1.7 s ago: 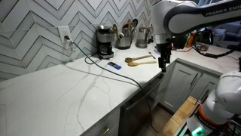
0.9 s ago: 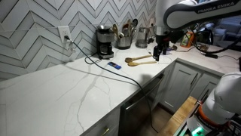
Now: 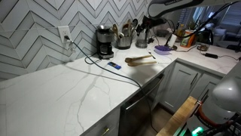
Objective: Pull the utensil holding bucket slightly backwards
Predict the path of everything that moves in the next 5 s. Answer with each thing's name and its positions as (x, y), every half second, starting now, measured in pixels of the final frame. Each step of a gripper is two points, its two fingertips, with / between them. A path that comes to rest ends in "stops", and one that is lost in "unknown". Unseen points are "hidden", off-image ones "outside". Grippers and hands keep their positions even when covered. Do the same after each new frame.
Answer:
gripper: (145, 33)/(138, 36) (141, 32)/(133, 34) (141, 31)/(133, 33) (138, 30)/(130, 31) (135, 34)/(127, 33) (134, 36)/(126, 34) (133, 40)/(127, 36) (132, 40)/(127, 35) (131, 41)/(126, 36) (130, 42)/(127, 37) (130, 43)/(126, 38)

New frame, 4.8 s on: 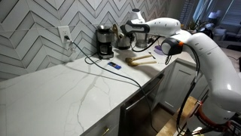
steel utensil bucket: (124, 42) (124, 42) (126, 44) (127, 45) (128, 45) (129, 46) (130, 46) (131, 47) (130, 48) (132, 48) (135, 49)
gripper: (130, 42)/(126, 37) (130, 43)/(127, 38) (130, 42)/(129, 41) (131, 43)/(131, 42) (132, 44)/(132, 43) (132, 44)/(132, 43) (133, 43)/(133, 43) (135, 43)/(134, 43) (133, 45)/(133, 45) (135, 46)/(135, 46) (141, 48)/(140, 48)

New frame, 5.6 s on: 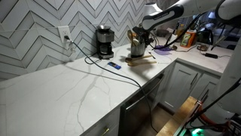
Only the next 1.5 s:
gripper: (146, 47)/(142, 43) (148, 41)/(142, 36) (153, 32)/(145, 28) (159, 28)/(150, 24)

